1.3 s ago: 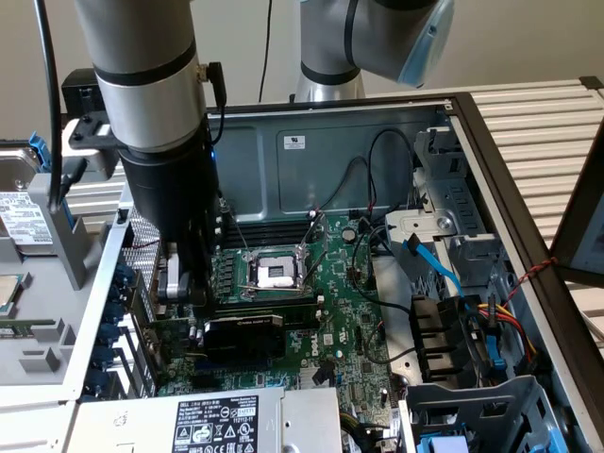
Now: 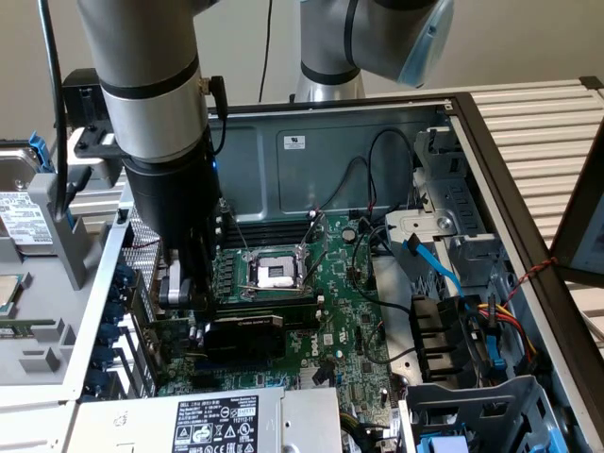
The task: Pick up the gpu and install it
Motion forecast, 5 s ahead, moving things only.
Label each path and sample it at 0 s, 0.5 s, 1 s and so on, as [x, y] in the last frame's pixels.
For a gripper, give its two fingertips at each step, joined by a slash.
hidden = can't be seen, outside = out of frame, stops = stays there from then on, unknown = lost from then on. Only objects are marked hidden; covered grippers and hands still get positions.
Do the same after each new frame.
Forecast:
black robot gripper: [204, 322]/[205, 317] [203, 323]/[204, 319] [201, 321]/[202, 316] [200, 316]/[201, 311] [208, 312]/[209, 308] [216, 309]/[217, 305] [224, 309]/[225, 305] [231, 311]/[232, 306] [234, 315]/[235, 310] [235, 319]/[236, 315] [237, 324]/[238, 319]

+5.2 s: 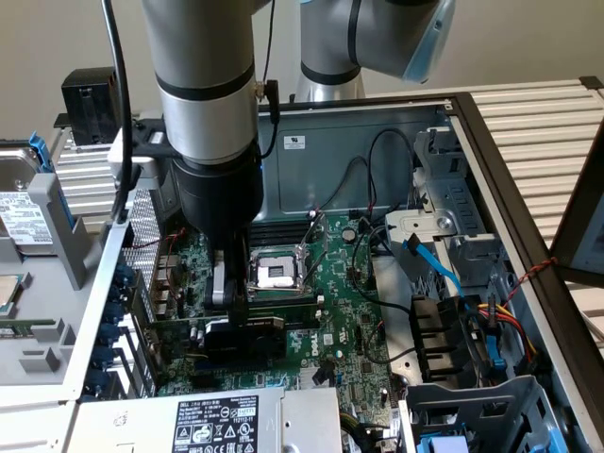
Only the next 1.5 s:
black robot gripper: [238, 326]/[239, 321] [236, 321]/[237, 316] [234, 315]/[235, 311] [233, 312]/[234, 308]

